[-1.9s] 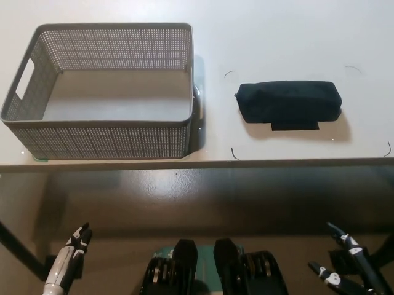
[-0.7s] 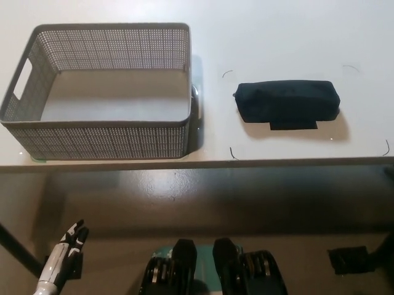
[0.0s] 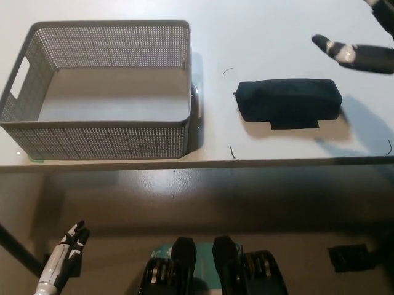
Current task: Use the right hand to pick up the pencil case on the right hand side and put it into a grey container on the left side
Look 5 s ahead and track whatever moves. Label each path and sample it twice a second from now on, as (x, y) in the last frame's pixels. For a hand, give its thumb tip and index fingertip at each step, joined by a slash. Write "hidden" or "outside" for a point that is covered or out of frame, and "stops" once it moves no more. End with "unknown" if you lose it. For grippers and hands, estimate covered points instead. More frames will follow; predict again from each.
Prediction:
dark fabric pencil case: (288, 101) (288, 101) (288, 101) (288, 101) (288, 101) (288, 101) (286, 99) (285, 98) (286, 98) (294, 96) (302, 85)
left robot hand: (87, 229)/(84, 221) (87, 229)/(83, 218) (88, 229)/(84, 216) (89, 227)/(85, 214) (89, 226)/(86, 210) (89, 221)/(87, 205) (91, 219)/(89, 203) (92, 215)/(91, 197) (93, 211)/(92, 192) (94, 208)/(92, 191) (95, 203)/(94, 185)
right robot hand: (313, 38)/(348, 0) (309, 28)/(324, 0) (292, 58)/(300, 21) (265, 84)/(271, 46) (263, 100)/(268, 63) (266, 114)/(267, 82) (265, 114)/(267, 83) (263, 113)/(266, 82) (267, 106)/(267, 79) (274, 93)/(278, 70) (289, 72)/(295, 55)

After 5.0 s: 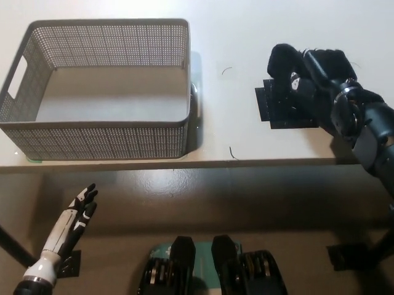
dark fabric pencil case: (304, 88) (274, 42) (237, 13) (164, 3) (122, 17) (127, 36) (131, 45) (122, 87) (117, 107) stops
left robot hand: (95, 203)/(94, 184) (94, 206)/(94, 187) (97, 212)/(96, 193) (106, 217)/(105, 199) (116, 220)/(116, 200) (123, 218)/(123, 199) (126, 214)/(127, 193) (131, 208)/(131, 187) stops
right robot hand: (291, 75)/(297, 58) (260, 27)/(269, 12) (212, 4)/(226, 0) (136, 0)/(152, 0) (96, 0)/(113, 0) (108, 15)/(120, 0) (116, 26)/(122, 0) (121, 51)/(126, 1) (132, 62)/(139, 2) (145, 68)/(154, 6) (166, 89)/(175, 22)

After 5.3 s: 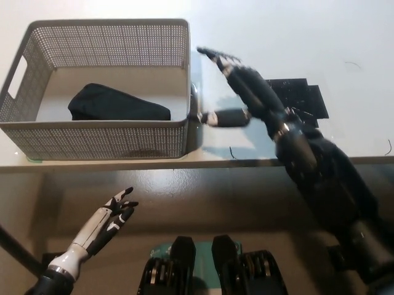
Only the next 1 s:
left robot hand: (132, 208)/(132, 188) (133, 210)/(130, 194) (115, 218)/(113, 202)
right robot hand: (188, 117)/(198, 49) (212, 198)/(227, 129) (269, 252)/(289, 189)

